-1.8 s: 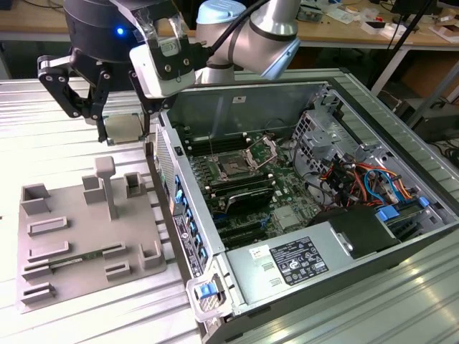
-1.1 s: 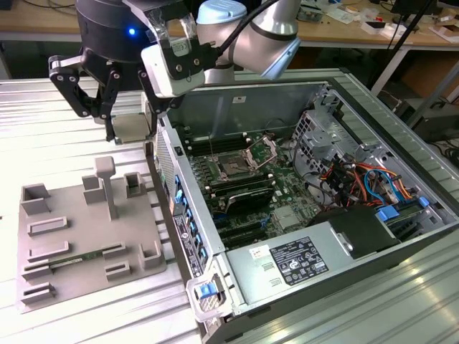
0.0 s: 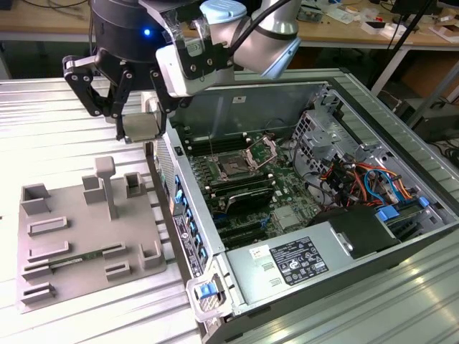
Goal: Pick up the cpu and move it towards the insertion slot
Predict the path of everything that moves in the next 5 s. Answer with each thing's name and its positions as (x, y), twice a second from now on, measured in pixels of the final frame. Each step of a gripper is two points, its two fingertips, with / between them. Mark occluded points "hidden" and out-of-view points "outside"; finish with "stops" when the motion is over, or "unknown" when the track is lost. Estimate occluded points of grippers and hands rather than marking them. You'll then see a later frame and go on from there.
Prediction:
silver square CPU: (140, 128) (143, 127) (146, 127) (149, 126) (152, 126) (156, 125) (159, 125) (162, 125) (166, 125) (173, 124) (180, 124)
gripper: (158, 128)/(122, 132) (160, 128)/(125, 132) (163, 127)/(128, 132) (166, 127)/(131, 131) (169, 127)/(135, 131) (173, 127)/(139, 131) (176, 126)/(142, 131) (179, 126)/(145, 130) (183, 126)/(149, 130) (186, 126)/(153, 130) (189, 125)/(156, 129)

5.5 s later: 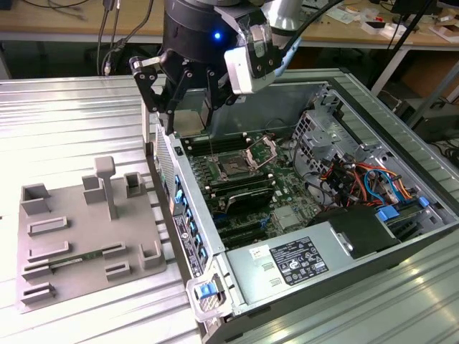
silver square CPU: (186, 123) (191, 123) (194, 123) (199, 122) (202, 122) (206, 121) (209, 121) (213, 121) (216, 120) (219, 120) (222, 120)
gripper: (196, 125)/(163, 129) (205, 124)/(173, 128) (208, 124)/(177, 127) (212, 123)/(181, 127) (216, 123)/(186, 127) (219, 123)/(190, 127) (224, 123)/(194, 126) (226, 122)/(197, 126) (230, 122)/(201, 126) (233, 122)/(204, 125) (235, 122)/(207, 125)

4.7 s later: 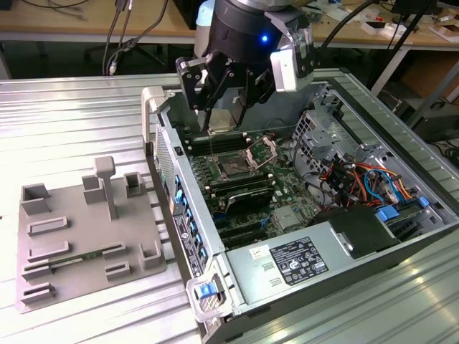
silver square CPU: (220, 120) (224, 120) (227, 120) (230, 120) (234, 119) (238, 119) (242, 118) (246, 118) (250, 118) (253, 118) (256, 118)
gripper: (234, 122)/(205, 125) (236, 121)/(208, 125) (240, 121)/(212, 125) (243, 121)/(215, 124) (246, 121)/(219, 124) (250, 120)/(223, 124) (254, 120)/(227, 123) (257, 120)/(231, 123) (262, 119)/(236, 123) (265, 119)/(239, 122) (268, 119)/(242, 122)

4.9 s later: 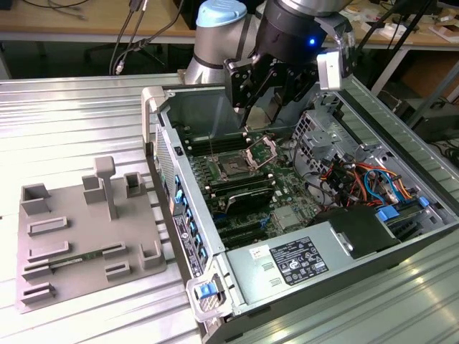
silver square CPU: (256, 118) (258, 119) (261, 120) (265, 119) (268, 119) (272, 118) (275, 118) (279, 118) (283, 118) (287, 117) (290, 117)
gripper: (267, 119)/(242, 122) (269, 120)/(244, 123) (272, 120)/(247, 124) (275, 120)/(251, 123) (279, 120)/(255, 123) (282, 119)/(258, 122) (285, 119)/(262, 122) (288, 118)/(265, 121) (291, 118)/(268, 121) (296, 117)/(273, 120) (299, 117)/(277, 120)

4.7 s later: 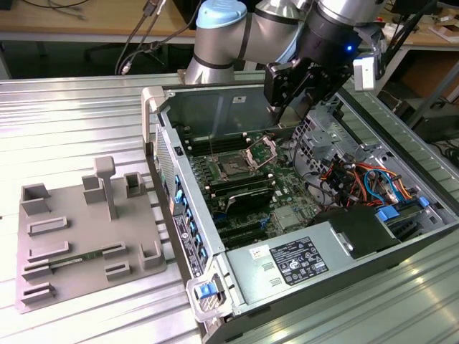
silver square CPU: (288, 117) (292, 116) (295, 116) (298, 116) (301, 116) (303, 115) (305, 116) stops
gripper: (297, 117)/(275, 120) (300, 117)/(278, 120) (303, 116)/(281, 119) (306, 116)/(284, 119) (308, 116)/(287, 119) (310, 116)/(289, 119) (312, 116)/(292, 119) stops

